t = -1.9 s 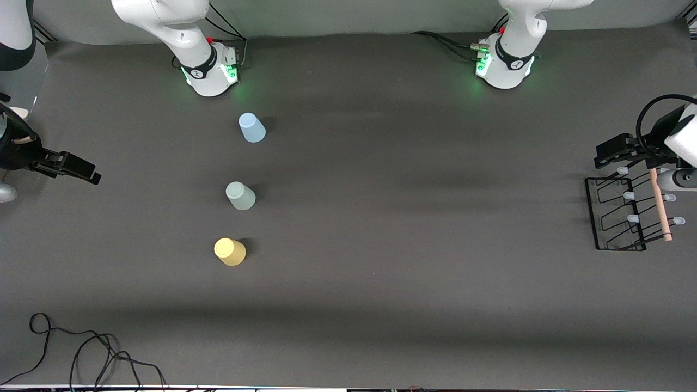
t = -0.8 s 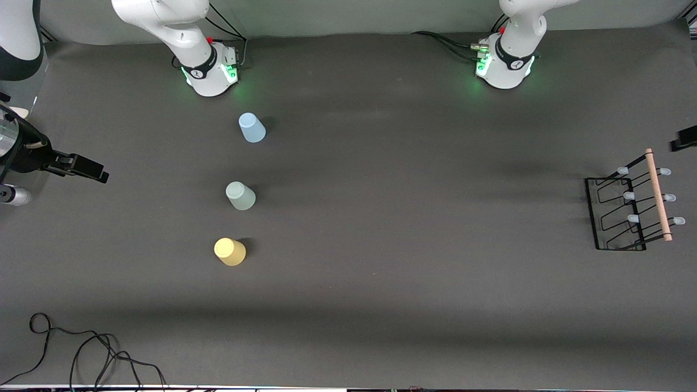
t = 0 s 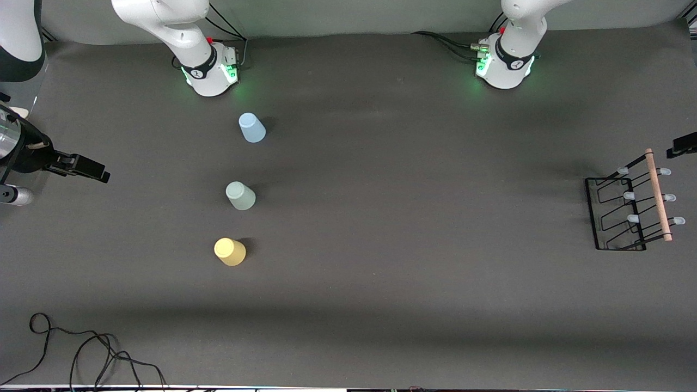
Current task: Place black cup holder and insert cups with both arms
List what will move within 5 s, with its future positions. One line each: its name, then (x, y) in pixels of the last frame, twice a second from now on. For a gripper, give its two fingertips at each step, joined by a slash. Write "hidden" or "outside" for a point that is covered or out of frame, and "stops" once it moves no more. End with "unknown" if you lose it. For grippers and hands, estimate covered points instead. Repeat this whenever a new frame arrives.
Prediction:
black wire cup holder with wooden handle: (633, 205) (633, 205) (632, 205) (631, 206) (645, 207) (661, 208) (579, 205) (453, 200) (395, 199) (372, 200) (350, 201)
robot's left gripper: (670, 155)/outside (650, 174)/(688, 177) (641, 180)/(677, 184) (646, 184)/(659, 186) (655, 186)/(661, 187) outside (599, 195)/(606, 195) (447, 176)/(454, 176) (366, 165)/(373, 165) (350, 177)/(356, 176) (343, 178)/(349, 178)

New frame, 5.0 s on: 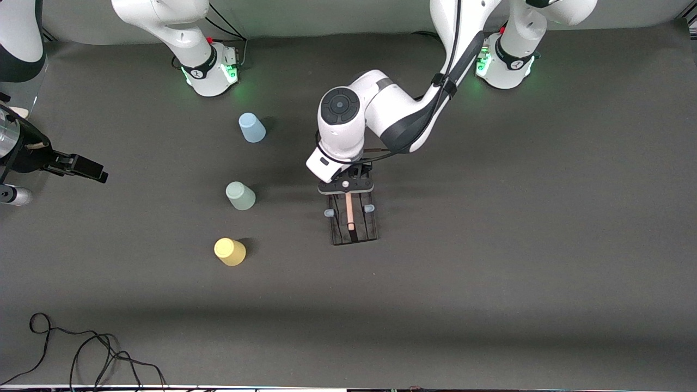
robot's left gripper: (343, 178)/(349, 178) (342, 179)/(349, 178) (338, 181)/(371, 178) (436, 147)/(481, 153) (545, 144)/(591, 148) (556, 152)/(601, 153) (563, 154)/(607, 155) (581, 159)/(628, 158) (593, 144)/(640, 143) stops
robot's right gripper: (66, 172)/(104, 178) (66, 172)/(104, 178) (66, 172)/(105, 178) (80, 171)/(117, 178) (168, 179)/(202, 187) (200, 189)/(229, 196) (213, 189)/(240, 196) (220, 191)/(246, 197) (223, 190)/(247, 196) (225, 191)/(243, 195) (227, 183)/(247, 189)

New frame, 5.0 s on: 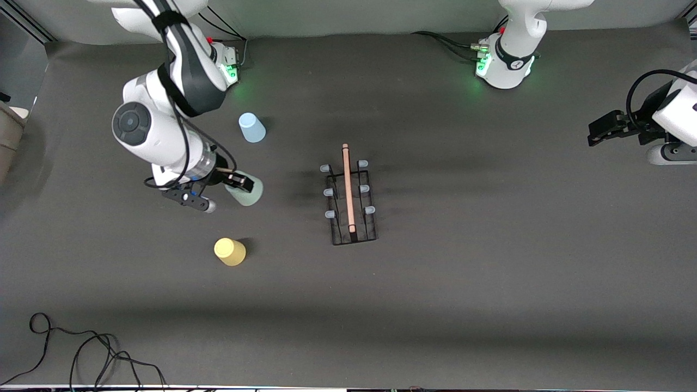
pale green cup: (245, 189) (276, 181) (307, 172) (324, 173) (327, 178) stops
yellow cup: (230, 252) (230, 252) (230, 252) (230, 252) (230, 252) (230, 252) (230, 252) (230, 252) (230, 252) (230, 250) (245, 225)
robot's right gripper: (230, 182)/(249, 189) (277, 165)/(296, 174) (301, 158)/(320, 166) (319, 163)/(338, 171) (314, 167)/(340, 180) (266, 175)/(295, 187) (212, 211)/(242, 219) (203, 237)/(230, 245) (211, 245)/(237, 252) (217, 245)/(236, 250) (228, 220)/(248, 227)

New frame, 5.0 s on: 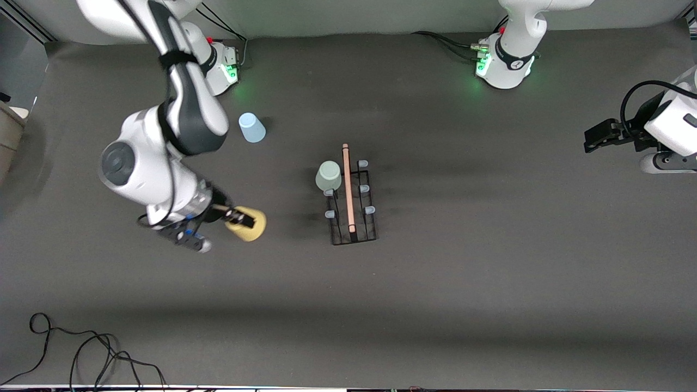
yellow cup: (246, 223) (297, 204) (312, 213) (328, 222) stops
robot's right gripper: (233, 217)/(252, 225) (287, 195)/(305, 206) (310, 208)/(328, 219) (316, 213)/(334, 225) (298, 215)/(324, 231) (198, 200)/(231, 210) (86, 171)/(124, 175) (65, 172)/(104, 176) (67, 177)/(107, 181) (61, 184)/(104, 186) (52, 185)/(96, 185)

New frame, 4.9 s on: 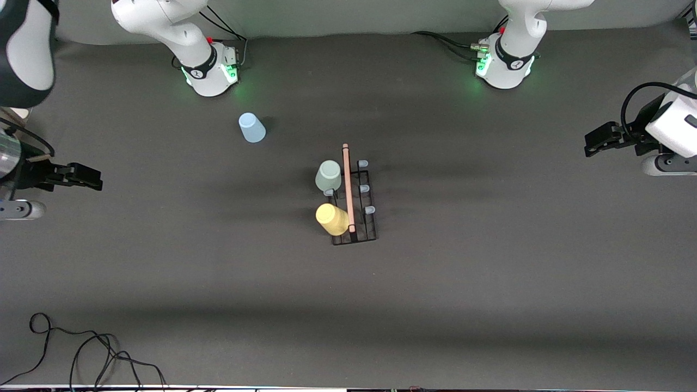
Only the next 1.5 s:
robot's right gripper: (55, 186)/(99, 186) (45, 178)/(88, 177) (62, 167)/(102, 168) (65, 167)/(105, 169)

